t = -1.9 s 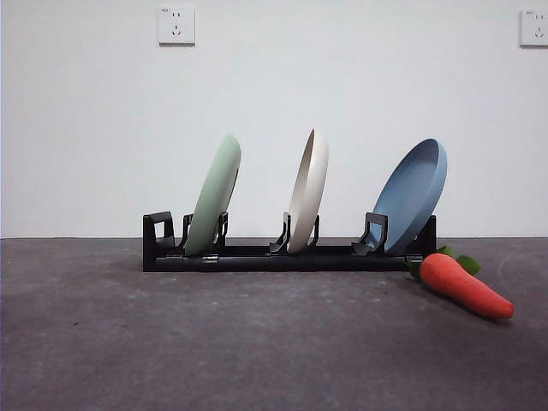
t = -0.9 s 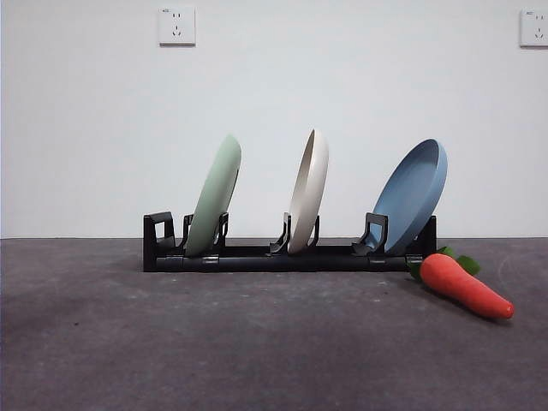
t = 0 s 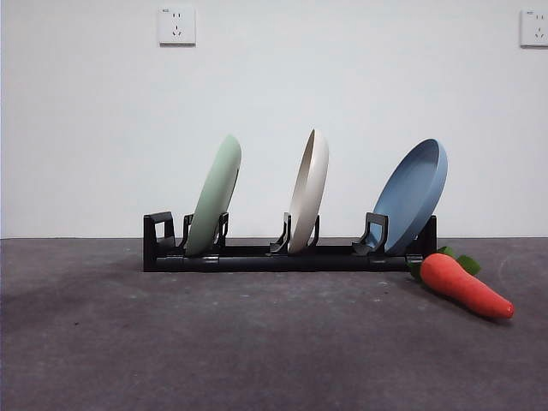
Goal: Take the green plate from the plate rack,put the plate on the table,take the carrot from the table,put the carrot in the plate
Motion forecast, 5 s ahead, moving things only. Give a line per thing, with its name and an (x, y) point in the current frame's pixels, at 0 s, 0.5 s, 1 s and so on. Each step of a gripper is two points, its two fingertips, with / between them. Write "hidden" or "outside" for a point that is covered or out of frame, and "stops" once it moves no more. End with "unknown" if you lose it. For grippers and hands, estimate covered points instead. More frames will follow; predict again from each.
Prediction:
green plate: (213, 195) (213, 195) (213, 195) (215, 195) (217, 166) (216, 135) (236, 204) (255, 291) (256, 298) stops
left gripper: outside (154, 97)/(207, 69) (194, 157)/(245, 151) (226, 165)/(238, 163) (232, 134)/(236, 133) (240, 104)/(246, 103) (263, 193)/(269, 194) (283, 309)/(289, 313) (293, 222)/(323, 228) outside outside
right gripper: outside outside outside outside outside outside outside outside (479, 108)/(546, 124) (411, 253)/(484, 257) (426, 287)/(466, 274)

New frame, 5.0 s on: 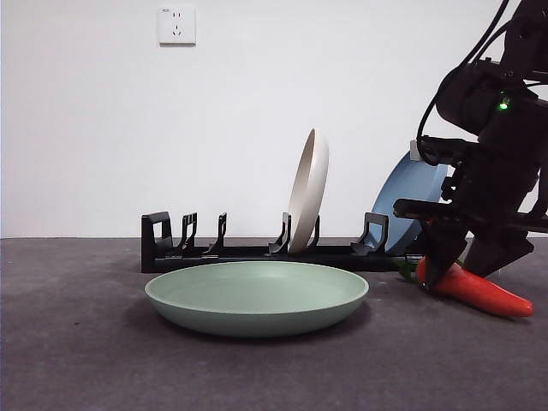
orange carrot with green leaves: (466, 287) (407, 263) (301, 279) (267, 283) stops
right gripper: (427, 289)/(466, 275) (372, 262)/(412, 251) (270, 276)/(311, 269) (227, 231)/(297, 247) (387, 47)/(486, 110) outside outside outside outside outside outside

